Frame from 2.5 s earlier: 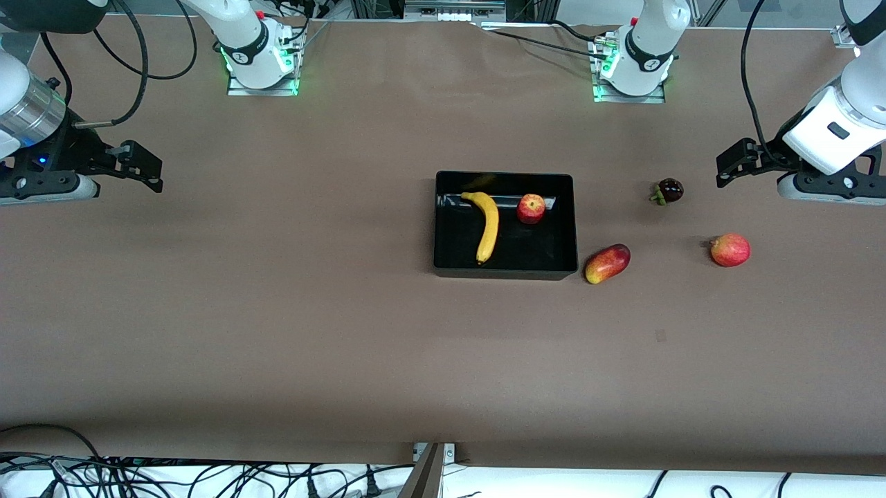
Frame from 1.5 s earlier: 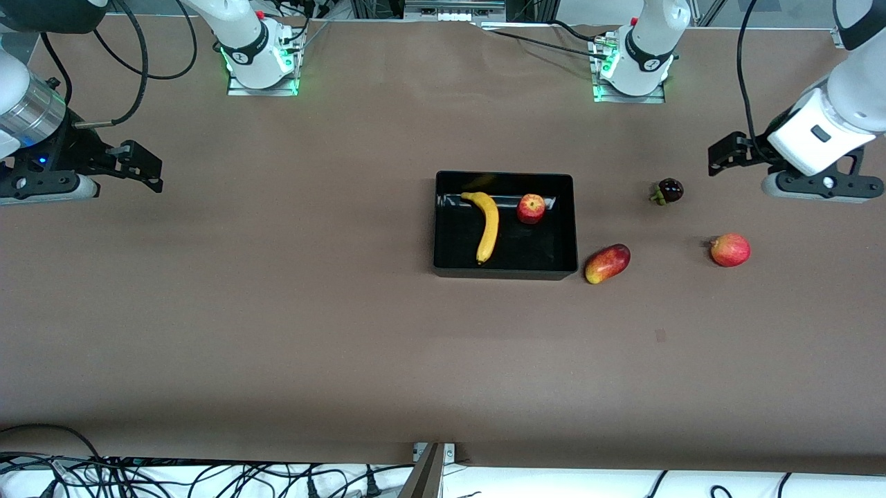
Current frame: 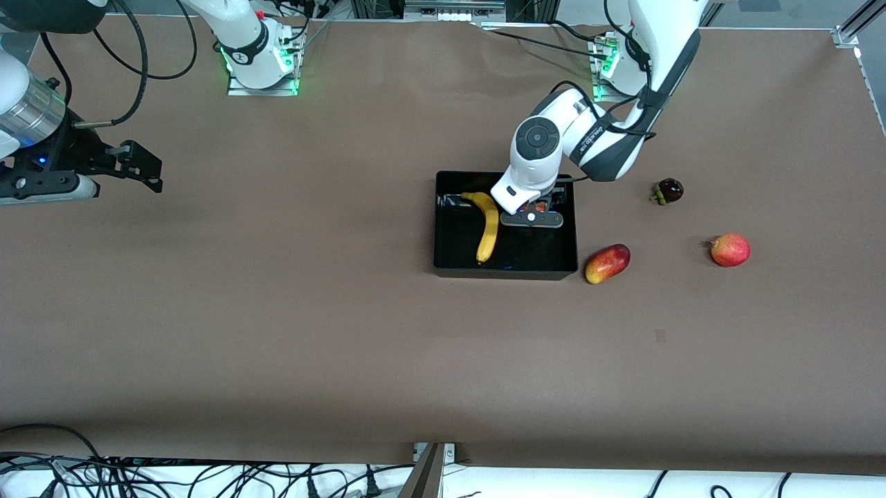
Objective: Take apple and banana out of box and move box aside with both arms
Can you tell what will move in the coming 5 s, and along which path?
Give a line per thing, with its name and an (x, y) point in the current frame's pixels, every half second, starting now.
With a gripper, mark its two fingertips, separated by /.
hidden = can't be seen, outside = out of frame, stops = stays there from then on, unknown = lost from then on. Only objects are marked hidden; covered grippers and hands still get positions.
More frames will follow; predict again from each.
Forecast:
small red apple: (532, 208) (544, 212) (557, 216) (569, 220) hidden hidden hidden hidden hidden (631, 205) (631, 205)
right gripper: (532, 217)/(532, 198) (544, 221)/(544, 202) (557, 225)/(557, 206) (569, 230)/(569, 210) (594, 223)/(596, 204) (618, 216)/(623, 198) (628, 215)/(635, 193) (613, 215)/(621, 189) (553, 212)/(559, 189) (486, 225)/(493, 205) (482, 232)/(489, 214)

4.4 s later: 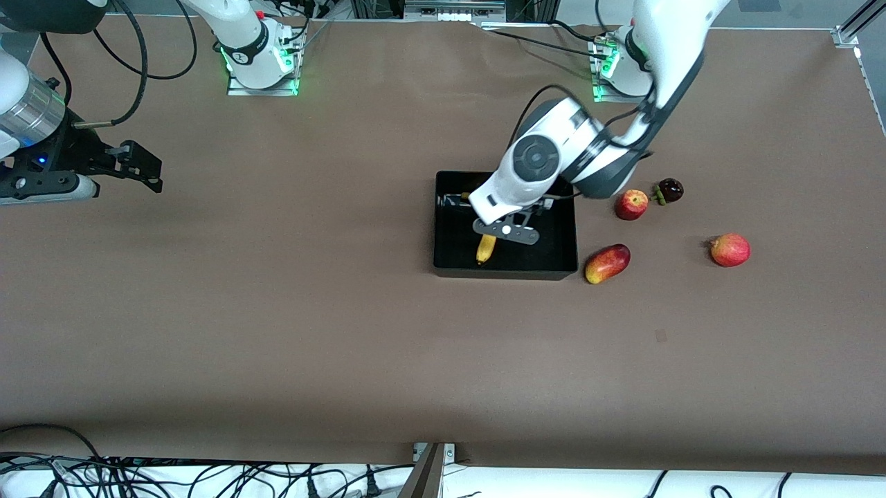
yellow banana: (486, 224) (485, 224) (481, 224) (490, 227) (539, 223) (621, 241) (670, 260) (664, 260) stops
left gripper: (161, 191)/(161, 167) (161, 191)/(161, 167) (161, 191)/(161, 167) (161, 191)/(161, 167) (161, 191)/(161, 167) (161, 191)/(161, 167) (161, 191)/(161, 168) (166, 195)/(166, 172) (203, 205)/(202, 182) (345, 206)/(341, 187) (453, 208)/(447, 192)
right gripper: (489, 221)/(494, 201) (482, 232)/(490, 213) (482, 230)/(488, 216) (493, 232)/(497, 219) (539, 231)/(545, 219) (619, 251)/(624, 239) (668, 270)/(672, 258) (667, 267)/(671, 255) (689, 243)/(692, 225) (721, 214)/(722, 191) (741, 188)/(739, 164)

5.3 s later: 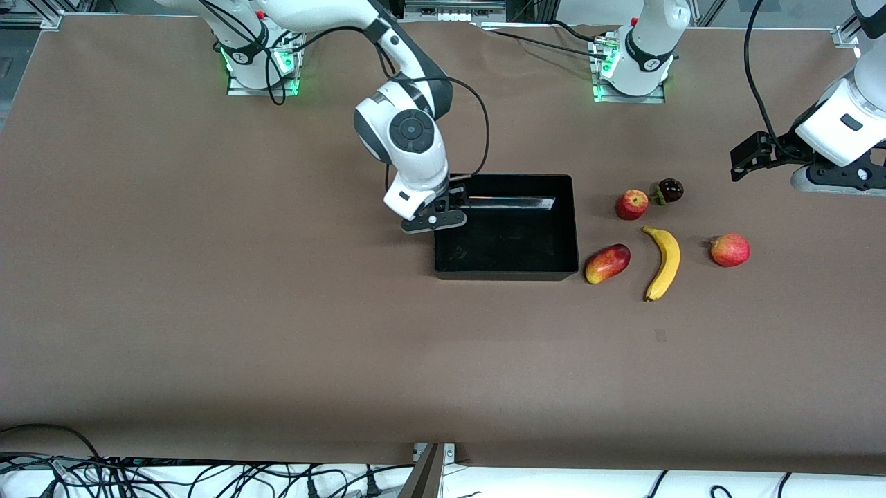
black box: (505, 227) (505, 227) (507, 225) (464, 244) (360, 260) (280, 257) (263, 254) stops
left gripper: (467, 209)/(461, 195) (467, 212)/(461, 199) (458, 213)/(455, 206) (412, 231)/(409, 224) (299, 250)/(297, 242) (216, 257)/(214, 248) (199, 251)/(198, 244) (196, 253)/(194, 243) (193, 256)/(191, 243) (190, 258)/(189, 242) (176, 215)/(174, 195)

